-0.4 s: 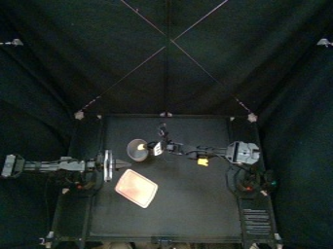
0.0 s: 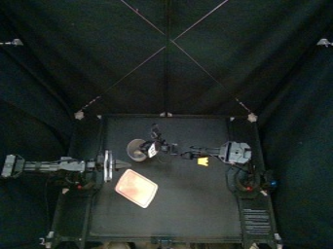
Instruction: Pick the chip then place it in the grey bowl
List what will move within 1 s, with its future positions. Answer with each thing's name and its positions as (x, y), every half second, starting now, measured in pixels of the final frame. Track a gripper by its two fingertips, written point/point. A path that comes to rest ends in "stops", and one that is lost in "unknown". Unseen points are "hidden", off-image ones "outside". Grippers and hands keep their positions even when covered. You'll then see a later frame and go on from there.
right gripper: (140, 151)/(139, 148) (145, 152)/(145, 147) (168, 162)/(168, 158)

